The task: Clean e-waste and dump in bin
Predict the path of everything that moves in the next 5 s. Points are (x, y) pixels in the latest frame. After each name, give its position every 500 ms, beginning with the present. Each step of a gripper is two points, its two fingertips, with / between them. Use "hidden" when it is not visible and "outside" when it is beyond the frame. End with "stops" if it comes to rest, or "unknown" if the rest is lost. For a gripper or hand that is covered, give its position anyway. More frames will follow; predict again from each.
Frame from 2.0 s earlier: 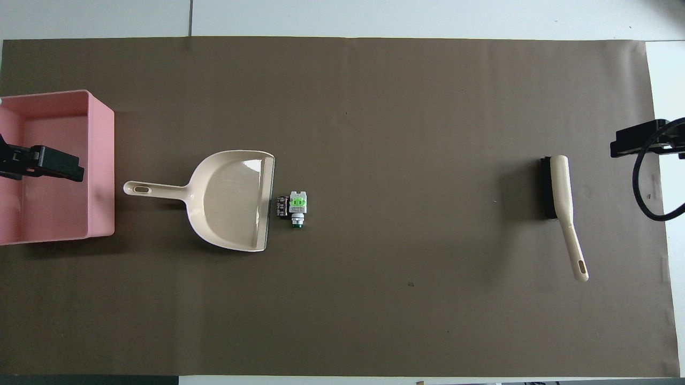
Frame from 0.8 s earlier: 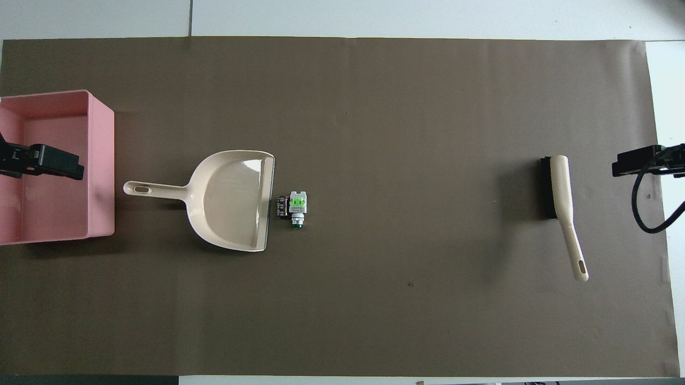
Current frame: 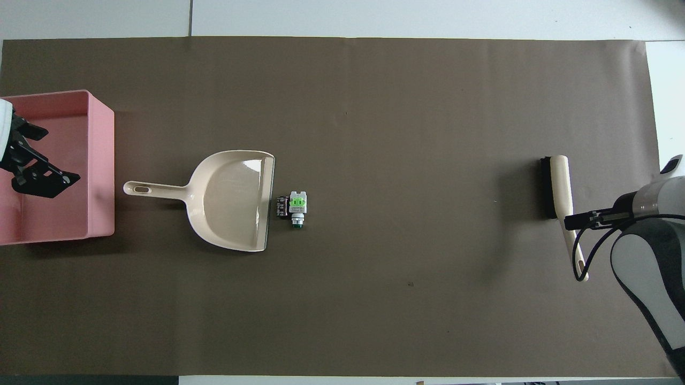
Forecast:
beige dustpan: (214, 200) (214, 200) (214, 200) (214, 200) (214, 200) (209, 196) (192, 183) (194, 194) (202, 200) (204, 201) (210, 204)
beige hand brush with black bristles: (563, 211) (563, 211) (563, 211) (563, 211) (563, 211) (556, 207) (549, 195) (478, 198) (398, 214) (340, 222) (299, 239)
small black capacitor: (283, 207) (283, 207) (283, 207) (283, 207) (283, 207) (283, 207) (283, 207) (283, 207) (283, 207) (283, 207) (268, 207)
white, green and orange push-button switch: (299, 209) (299, 209) (299, 209) (299, 209) (299, 209) (299, 209) (299, 209) (299, 209) (299, 209) (299, 209) (281, 215)
robot's left gripper: (71, 178)/(43, 135) (110, 192)/(105, 146) (145, 207)/(146, 166) (170, 208)/(169, 171) (172, 212)/(171, 178) (172, 196)/(171, 183) (146, 188)/(146, 174) (148, 199)/(148, 184) (161, 203)/(161, 189) (162, 205)/(163, 191) (167, 208)/(168, 195)
robot's right gripper: (609, 219)/(567, 224) (604, 237)/(564, 241) (596, 237)/(558, 241) (587, 239)/(559, 242) (581, 238)/(555, 241) (572, 237)/(561, 238) (564, 226)/(553, 226) (493, 226)/(481, 227) (409, 242)/(397, 242) (345, 248)/(334, 249) (307, 266)/(296, 267)

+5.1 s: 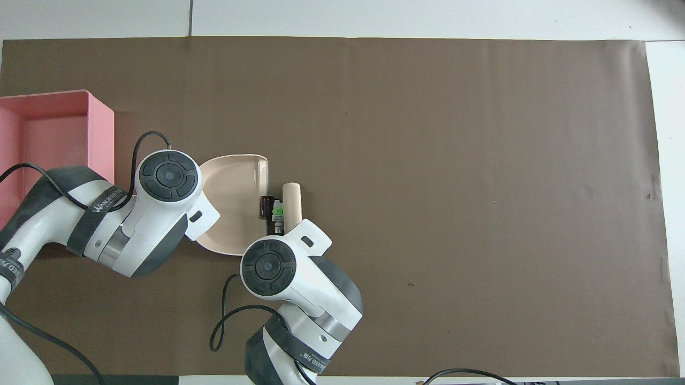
beige dustpan: (211, 204) (213, 205) (211, 199) (170, 179) (87, 166) (32, 165) (4, 169) (6, 168) (2, 171) (20, 159) (146, 184)
beige hand brush with black bristles: (292, 242) (247, 237) (270, 222) (377, 185) (501, 177) (552, 188) (563, 201) stops
small black capacitor: (265, 206) (212, 188) (211, 184) (170, 166) (89, 153) hidden hidden (43, 165) (87, 182) (87, 182) hidden
white, green and orange push-button switch: (278, 216) (228, 218) (230, 210) (191, 191) (110, 179) (46, 179) (6, 182) (33, 189) (78, 215) (78, 215) hidden
robot's left gripper: (168, 209)/(168, 195) (171, 209)/(172, 195) (173, 205)/(173, 192) (128, 188)/(128, 173) (37, 175)/(36, 159) outside outside outside outside outside (82, 179)/(85, 163)
robot's right gripper: (300, 269)/(289, 270) (252, 264)/(240, 264) (262, 256)/(249, 256) (389, 213)/(377, 211) (522, 195)/(510, 195) (582, 224)/(570, 224) (574, 230)/(563, 230) (572, 233)/(561, 234) (576, 232)/(557, 234) (607, 194)/(564, 199) (659, 159)/(605, 157)

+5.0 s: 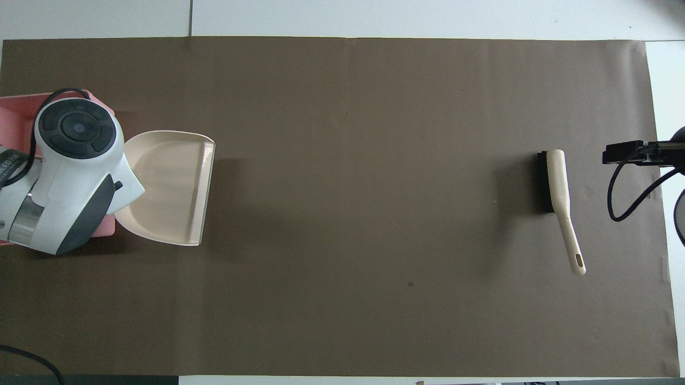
beige dustpan: (149, 185) (199, 198) (219, 202) stops
robot's left gripper: (85, 180)/(88, 164) (151, 194)/(154, 180) (175, 197)/(178, 183) (173, 198)/(178, 177) (144, 215)/(124, 179) (145, 193)/(103, 179) (98, 157)/(46, 152) (57, 159)/outside (53, 166)/outside (57, 167)/outside (57, 167)/outside
robot's right gripper: (661, 159)/(607, 157) outside outside/(668, 150) outside/(645, 156) outside/(639, 163) outside/(638, 168) stops

